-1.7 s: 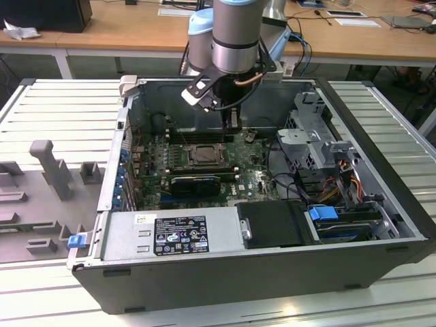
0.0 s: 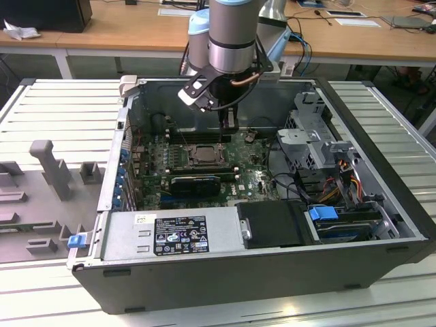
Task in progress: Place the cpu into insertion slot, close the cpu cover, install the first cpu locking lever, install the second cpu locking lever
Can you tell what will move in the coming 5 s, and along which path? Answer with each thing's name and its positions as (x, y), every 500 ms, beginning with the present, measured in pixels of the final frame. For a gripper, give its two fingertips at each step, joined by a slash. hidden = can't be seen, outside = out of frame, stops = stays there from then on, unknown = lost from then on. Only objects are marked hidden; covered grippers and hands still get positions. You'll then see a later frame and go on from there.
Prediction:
gripper: (225, 142)/(225, 142) (223, 142)/(223, 142) (219, 143)/(219, 142) (216, 143)/(216, 142) (212, 143)/(212, 142) (212, 136)/(212, 135) (213, 130)/(213, 130) (213, 127)/(213, 127) stops

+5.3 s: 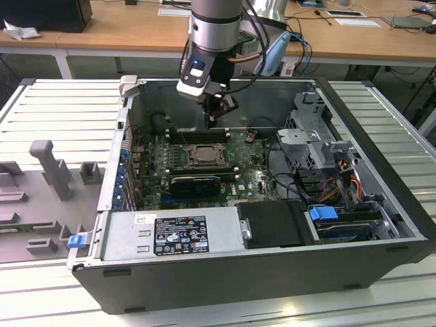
gripper: (211, 127)/(210, 127) (210, 129)/(209, 129) (209, 130)/(209, 130) (208, 131)/(208, 131) (207, 132)/(207, 132) (207, 132)/(206, 132) (208, 132)/(208, 132) (208, 133)/(208, 132) (208, 133)/(208, 133) (200, 134)/(200, 134) (186, 134)/(185, 134)

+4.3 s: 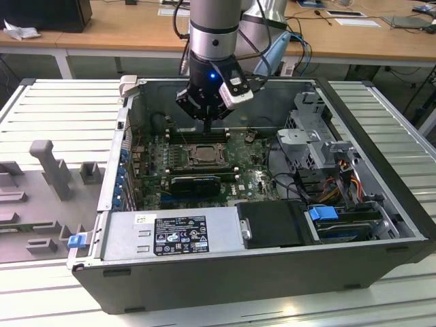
metal cpu locking lever: (181, 135) (181, 135) (181, 135) (181, 135) (181, 135) (182, 134) (183, 134) (184, 134) (186, 134) (189, 135) (193, 136)
gripper: (205, 133)/(205, 133) (192, 134)/(191, 134) (181, 134)/(180, 134) (172, 134)/(172, 134) (170, 130)/(170, 130) (173, 128)/(172, 128) (175, 128)/(175, 128) (177, 128)/(177, 128) (180, 128)/(180, 128) (182, 128)/(182, 128) (185, 128)/(184, 128)

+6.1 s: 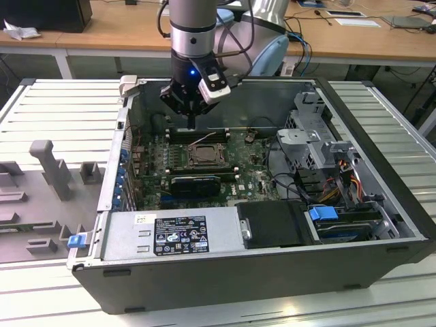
gripper: (192, 128)/(192, 128) (194, 128)/(194, 128) (196, 129)/(196, 129) (197, 129)/(197, 129) (198, 130)/(197, 130) (201, 132)/(201, 132) (204, 133)/(204, 133) (208, 135)/(208, 135) (209, 138)/(209, 138) (211, 141)/(211, 141) (211, 142)/(211, 142)

